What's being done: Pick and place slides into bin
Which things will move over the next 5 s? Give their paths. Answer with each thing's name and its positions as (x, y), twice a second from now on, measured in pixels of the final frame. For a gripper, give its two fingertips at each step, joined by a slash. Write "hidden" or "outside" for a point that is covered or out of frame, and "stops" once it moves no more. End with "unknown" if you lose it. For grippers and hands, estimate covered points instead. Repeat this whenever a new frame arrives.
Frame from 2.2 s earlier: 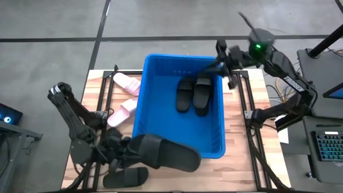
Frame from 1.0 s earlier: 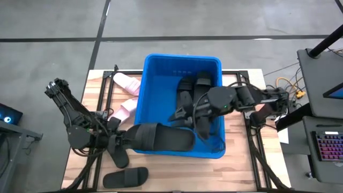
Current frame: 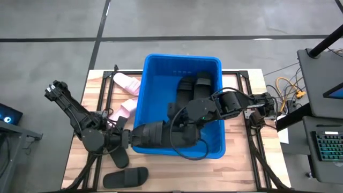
black slide sandal: (165, 135) (166, 130) (166, 133) (167, 133) (173, 124) (182, 111) (187, 87) (185, 78) (185, 84) stops
robot's left gripper: (148, 134)/(148, 133) (149, 132)/(149, 132) (150, 134)/(150, 134) (151, 134)/(151, 134) (151, 131)/(151, 133) (151, 107)/(153, 114) (133, 73)/(141, 79) (117, 64)/(127, 70) (110, 62)/(119, 67) (112, 63)/(121, 68) (114, 64)/(123, 70)
robot's right gripper: (168, 129)/(165, 126) (170, 128)/(167, 124) (163, 131)/(160, 128) (158, 126)/(158, 125) (159, 121)/(159, 121) (176, 99)/(176, 99) (187, 68)/(187, 68) (188, 67)/(188, 67) (189, 73)/(189, 73) stops

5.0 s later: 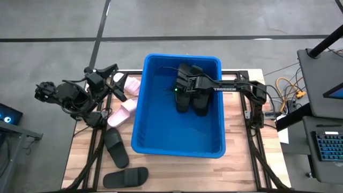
robot's left gripper: (114, 64)/(123, 70) (116, 65)/(125, 71) (115, 65)/(125, 71) (115, 64)/(124, 71) (115, 65)/(124, 71) (112, 64)/(121, 70) (117, 69)/(122, 80) (116, 68)/(121, 79) (115, 67)/(121, 77) (116, 68)/(121, 77) (130, 77)/(134, 86)
robot's right gripper: (188, 75)/(188, 75) (189, 79)/(189, 79) (188, 82)/(189, 80) (188, 84)/(190, 79) (188, 81)/(190, 76) (180, 80)/(183, 76) (179, 94)/(179, 91) (210, 88)/(209, 87) (236, 85)/(236, 83) (247, 87)/(247, 85) (244, 90)/(244, 88)

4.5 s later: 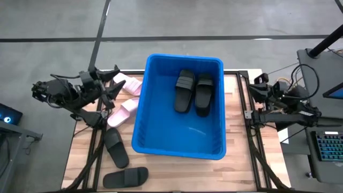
robot's left gripper: (116, 68)/(121, 77) (130, 77)/(134, 86) (117, 69)/(125, 70) (115, 54)/(121, 56) (140, 54)/(146, 58) (125, 50)/(131, 50) (124, 62)/(131, 62) (123, 73)/(130, 74) (128, 82)/(134, 82) (132, 83)/(134, 83) (131, 79)/(131, 79)
robot's right gripper: (247, 87)/(247, 85) (244, 90)/(244, 88) (248, 89)/(248, 87) (248, 88)/(248, 86) (248, 85)/(248, 84) (248, 84)/(248, 83) (249, 82)/(248, 81) (249, 79)/(249, 79) stops

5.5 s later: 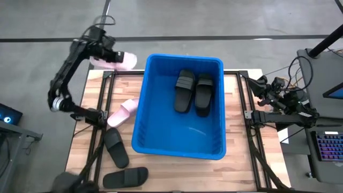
pink slide sandal: (114, 61) (115, 42) (133, 34) (149, 31) (162, 37) (168, 39) (169, 41) (174, 42) (185, 45) (182, 61) (181, 62)
robot's left gripper: (122, 58)/(122, 58) (114, 38)/(114, 38) (124, 31)/(124, 31) (144, 36)/(144, 36) (155, 41)/(155, 41) (158, 43)/(158, 43) (158, 45)/(158, 45) (158, 48)/(156, 52) (146, 43)/(144, 55) (150, 47)/(153, 60) (160, 51)/(165, 62)
robot's right gripper: (247, 79)/(247, 79) (228, 75)/(229, 74) (216, 67)/(219, 63) (204, 44)/(211, 39) (189, 40)/(197, 33) (182, 41)/(190, 34) (182, 40)/(186, 35) (187, 38)/(188, 38) (202, 39)/(203, 39) (196, 51)/(196, 51) (194, 50)/(194, 50)

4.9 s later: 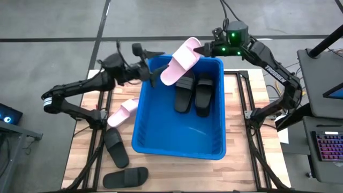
pink slide sandal: (181, 61) (180, 63) (178, 65) (175, 64) (172, 65) (168, 76) (164, 86) (162, 88) (163, 89) (165, 89) (166, 90)
robot's left gripper: (157, 49)/(163, 60) (169, 53)/(172, 62) (174, 54)/(177, 61) (173, 54)/(174, 55) (165, 53)/(165, 53) (166, 66)/(166, 66) (162, 76)/(162, 76) (160, 78)/(160, 78) (162, 79)/(162, 79) (161, 76)/(162, 78) (163, 75)/(167, 83)
robot's right gripper: (194, 50)/(194, 50) (191, 52)/(192, 52) (191, 53)/(191, 53) (190, 54)/(191, 54) (193, 50)/(195, 49) (197, 47)/(199, 46) stops

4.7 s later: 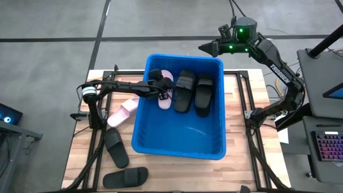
pink slide sandal: (124, 112) (124, 112) (124, 112) (124, 112) (124, 112) (124, 112) (124, 112) (124, 112) (125, 110) (125, 109) (124, 96)
robot's left gripper: (163, 76)/(165, 81) (162, 74)/(166, 84) (164, 78)/(167, 89) (152, 72)/(160, 82) (118, 91)/(129, 89) (119, 105)/(130, 101) (124, 108)/(133, 102) (129, 104)/(136, 98) (134, 104)/(137, 99) (136, 100)/(136, 100) (129, 87)/(129, 87)

